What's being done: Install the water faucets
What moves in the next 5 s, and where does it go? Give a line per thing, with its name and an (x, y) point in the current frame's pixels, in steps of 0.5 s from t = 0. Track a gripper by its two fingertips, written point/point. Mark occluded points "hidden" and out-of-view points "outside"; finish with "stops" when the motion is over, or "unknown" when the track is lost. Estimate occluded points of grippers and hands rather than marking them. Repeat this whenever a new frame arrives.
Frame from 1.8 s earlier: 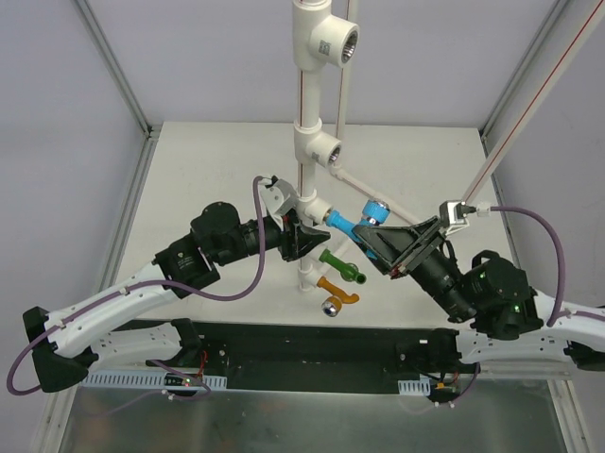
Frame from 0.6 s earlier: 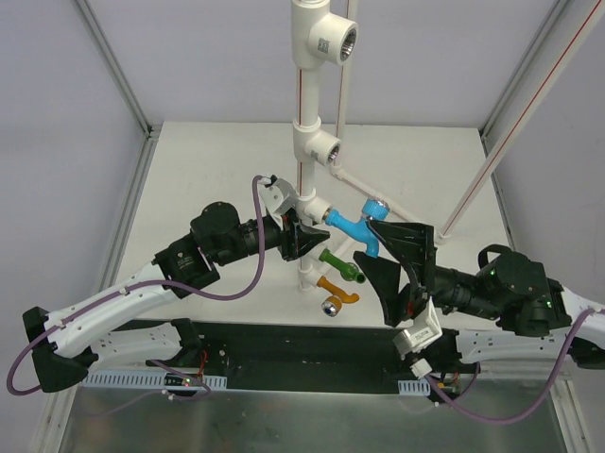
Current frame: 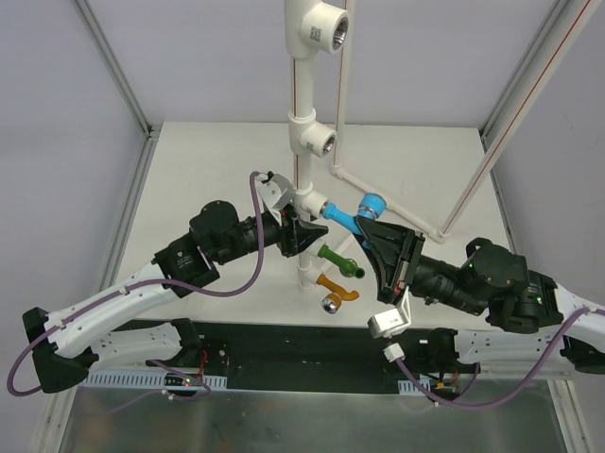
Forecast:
blue faucet: (358, 216) (350, 222) (353, 228) (355, 232) (358, 231) (359, 230) (365, 223) (370, 221) (371, 221) (371, 221) (365, 214)
robot's right gripper: (355, 225)/(356, 222) (350, 233)/(356, 224) (366, 228)/(359, 235) (402, 242)/(431, 206) (368, 251)/(387, 218) (355, 240)/(356, 237) (361, 234)/(369, 221) (384, 217)/(376, 231) (395, 240)/(426, 205) (376, 248)/(395, 218) (359, 224)/(360, 221)

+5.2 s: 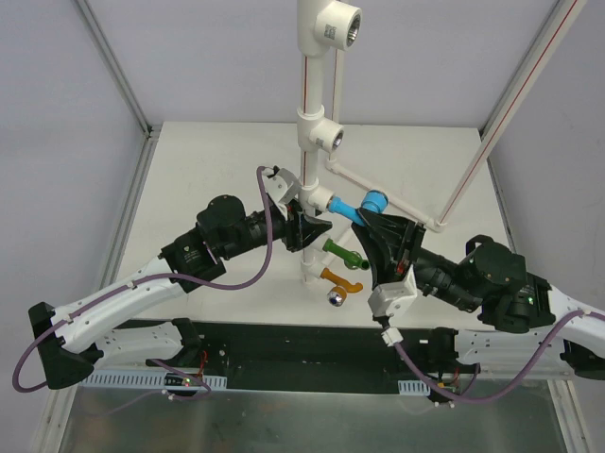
blue faucet: (362, 210) (350, 227) (352, 232) (356, 232) (355, 232) (354, 232) (353, 232) (353, 230) (355, 223) (361, 218) (365, 219)
robot's right gripper: (354, 221)/(357, 212) (345, 226)/(349, 221) (373, 218)/(364, 225) (398, 238)/(424, 202) (372, 247)/(385, 218) (356, 233)/(358, 222) (348, 244)/(348, 225) (332, 251)/(332, 240) (329, 238)/(342, 213) (360, 199)/(367, 199) (372, 193)/(366, 202)

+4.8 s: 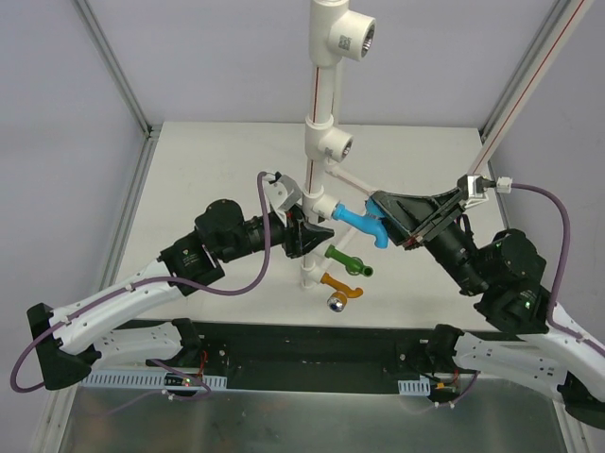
blue faucet: (367, 219) (362, 219) (362, 222) (360, 221) (358, 218) (359, 217) (359, 217) (359, 218) (358, 221) (353, 223) (351, 225)
white pipe frame: (344, 139) (338, 139) (336, 141) (333, 141) (331, 139) (330, 139) (330, 139) (330, 139) (331, 140) (328, 137) (328, 135)
robot's right gripper: (372, 194)/(368, 201) (390, 196)/(388, 199) (363, 218)/(387, 210) (380, 263)/(393, 231) (348, 217)/(351, 215) (364, 207)/(351, 227) (391, 225)/(414, 209) (377, 239)/(395, 208) (363, 212)/(366, 205) (347, 240)/(351, 230) (359, 222)/(345, 241)

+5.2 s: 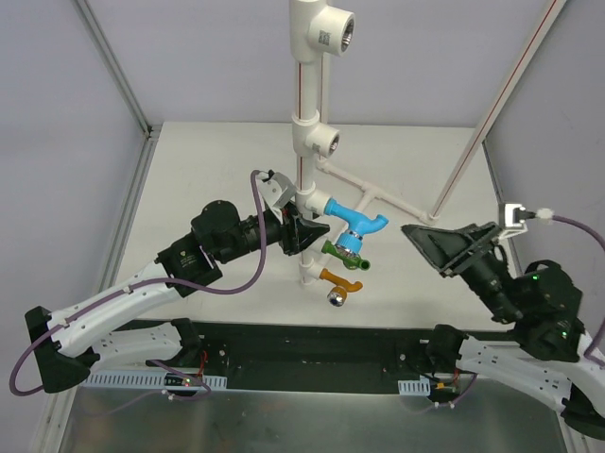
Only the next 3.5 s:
blue faucet: (354, 226) (354, 226) (351, 224) (346, 223) (352, 221) (337, 190) (338, 177) (338, 171)
white pipe frame: (330, 135) (330, 135) (333, 136) (337, 138) (346, 139) (339, 116) (341, 110) (342, 108)
green faucet: (346, 258) (346, 258) (344, 260) (340, 262) (344, 266) (331, 236) (332, 225) (333, 219)
orange faucet: (339, 287) (339, 287) (336, 289) (333, 292) (336, 294) (325, 267) (326, 256) (327, 250)
robot's left gripper: (324, 219)/(330, 228) (324, 219)/(330, 228) (324, 219)/(330, 228) (323, 221)/(329, 230) (325, 220)/(332, 228) (313, 190)/(320, 197) (270, 202)/(297, 221) (232, 241)/(259, 253)
robot's right gripper: (406, 226)/(403, 227) (383, 260)/(410, 218) (351, 234)/(360, 213) (348, 235)/(354, 224) (355, 234)/(353, 236) (405, 243)/(402, 243) (394, 259)/(407, 259) (395, 261)/(416, 268)

